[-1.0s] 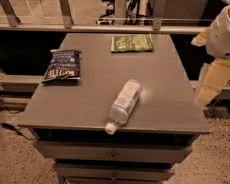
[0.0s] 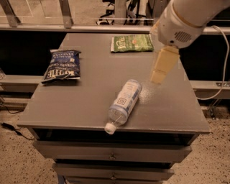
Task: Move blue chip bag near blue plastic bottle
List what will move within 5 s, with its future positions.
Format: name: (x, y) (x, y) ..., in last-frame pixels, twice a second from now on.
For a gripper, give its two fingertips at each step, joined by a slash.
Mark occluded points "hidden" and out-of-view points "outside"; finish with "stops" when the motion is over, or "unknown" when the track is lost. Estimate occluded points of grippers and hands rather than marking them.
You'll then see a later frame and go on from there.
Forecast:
blue chip bag: (63, 66) (63, 66) (63, 66) (63, 66) (63, 66) (63, 66) (63, 66) (62, 67) (61, 67) (66, 63) (81, 54)
robot gripper with yellow fingers: (155, 85)/(151, 32) (124, 78)/(126, 26) (117, 77)/(121, 25) (95, 78)/(101, 31) (73, 79)/(81, 38) (57, 82)/(66, 44) (52, 86)/(63, 49) (50, 86)/(60, 55) (54, 79)/(59, 65) (61, 73)/(64, 66) (77, 60)/(79, 54)

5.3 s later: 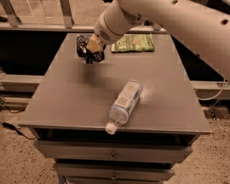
blue chip bag: (90, 49) (114, 52) (138, 56) (155, 61) (158, 68) (158, 75) (151, 81) (144, 88) (139, 91) stops
clear plastic bottle with blue label: (124, 105) (124, 105) (124, 105) (124, 105) (124, 105) (124, 105) (122, 106) (120, 107) (114, 109) stops
robot gripper with yellow fingers: (88, 51)/(90, 46) (113, 54)/(115, 49) (138, 57)/(140, 51) (156, 61)/(158, 55) (162, 69)/(164, 62) (163, 77)/(165, 67) (157, 86)/(159, 69) (150, 94)/(153, 71) (154, 110)/(160, 59) (161, 109)/(167, 58) (180, 105)/(188, 52)

